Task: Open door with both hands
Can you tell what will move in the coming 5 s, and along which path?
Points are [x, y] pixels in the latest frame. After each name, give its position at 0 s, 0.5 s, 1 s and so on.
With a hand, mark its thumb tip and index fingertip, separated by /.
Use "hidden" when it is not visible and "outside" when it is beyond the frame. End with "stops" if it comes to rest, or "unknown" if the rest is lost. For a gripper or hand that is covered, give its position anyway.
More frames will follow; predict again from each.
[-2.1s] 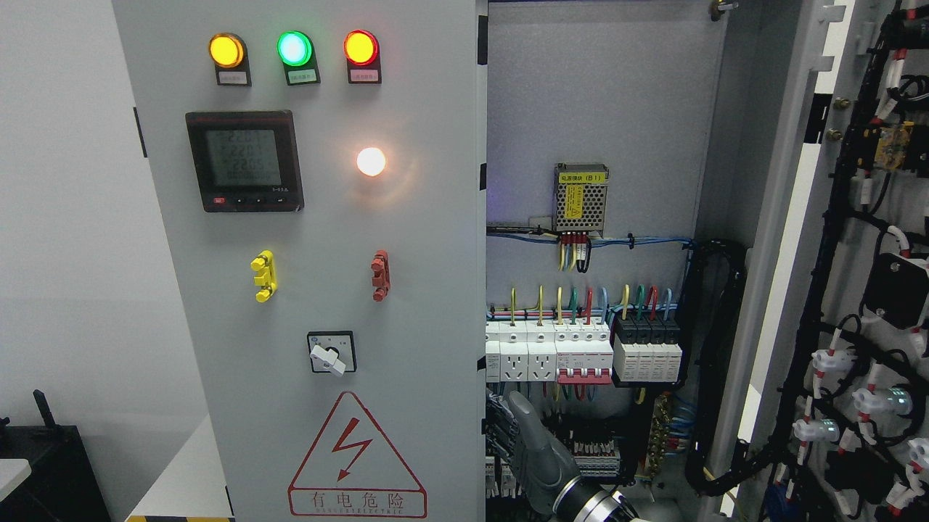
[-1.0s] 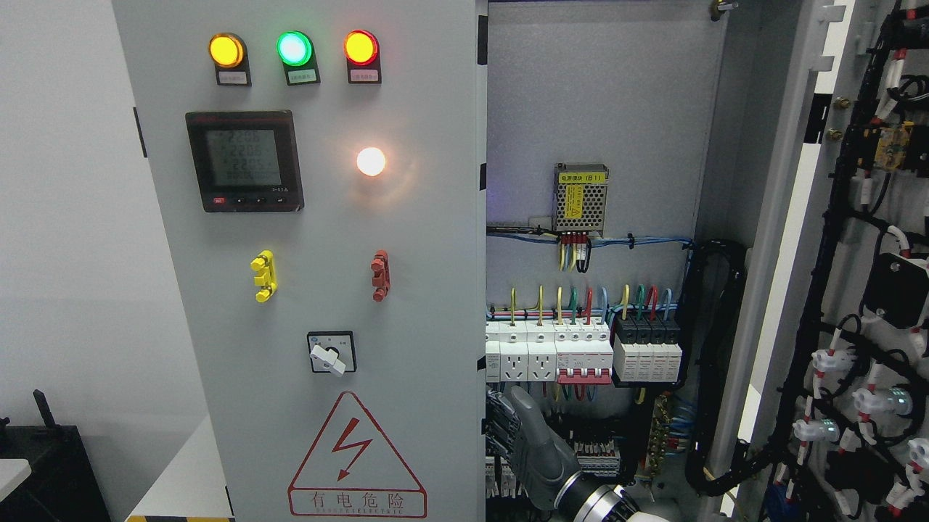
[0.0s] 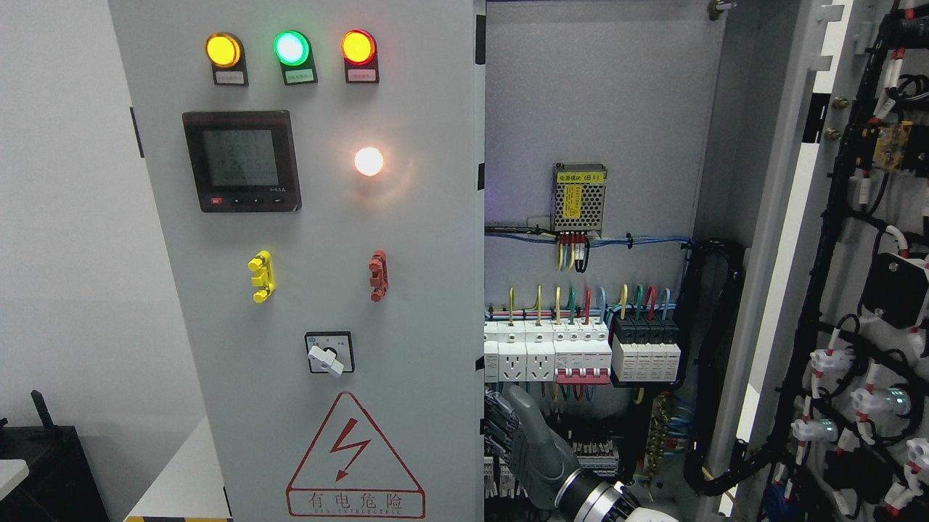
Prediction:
grey cabinet door with meter and indicator lamps: [321, 254] [321, 254] [320, 255] [317, 256] [315, 257] [315, 257] [315, 257] [312, 257] [308, 257] [302, 257] [297, 257]
right robot hand: [508, 386]/[459, 387] [508, 386]/[459, 387] [507, 386]/[459, 388] [507, 387]/[459, 390] [506, 388]/[459, 393] [505, 390]/[460, 398] [504, 393]/[462, 403] [499, 396]/[463, 410] [492, 404]/[464, 422] [483, 413]/[452, 436] [473, 422]/[439, 451]

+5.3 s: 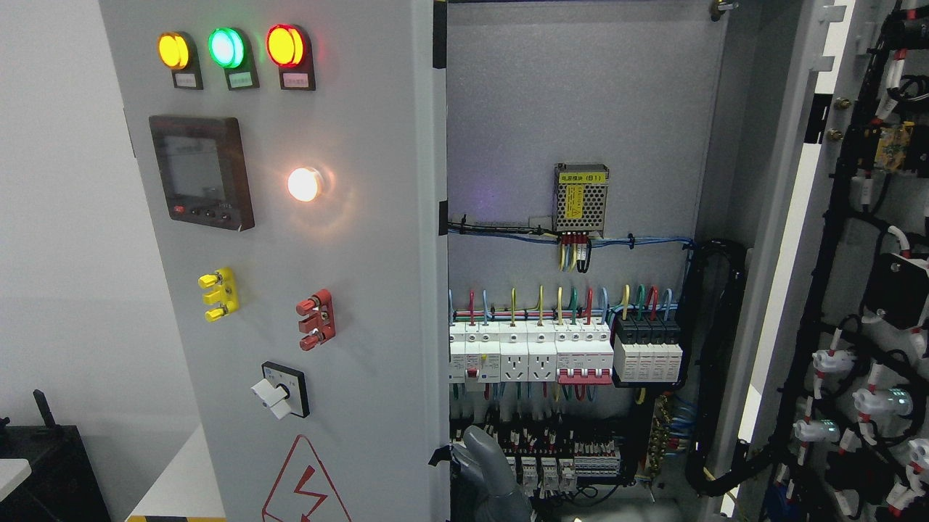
grey cabinet door with meter and indicator lamps: [293, 257] [284, 257] [275, 257] [266, 257] [247, 257] [229, 257] [200, 257] [169, 257] [131, 257] [109, 260] [90, 268]
right robot hand: [467, 428]/[431, 460] [455, 445]/[415, 475] [443, 462]/[398, 491] [431, 478]/[382, 506] [416, 491]/[362, 519] [401, 502]/[344, 513] outside outside outside outside outside

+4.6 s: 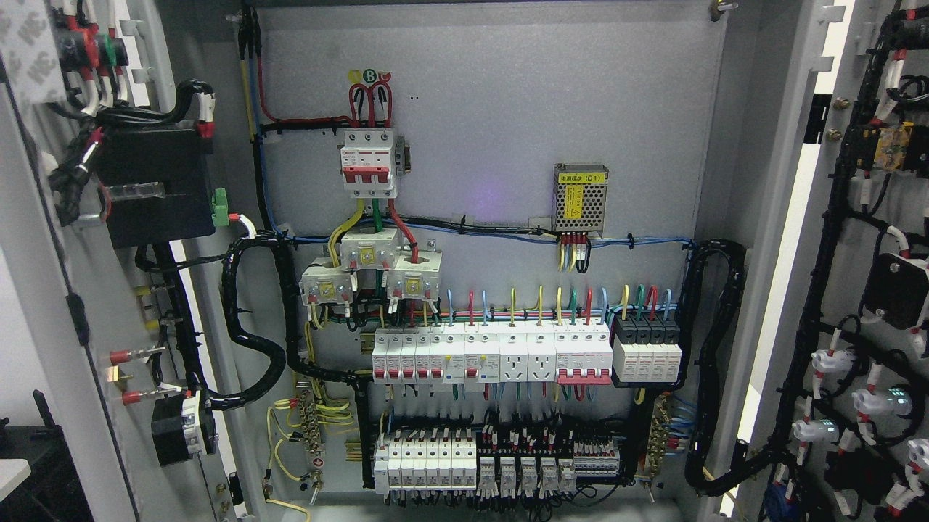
grey cabinet door with meter and indicator lamps: [105, 261] [89, 269] [84, 273] stops

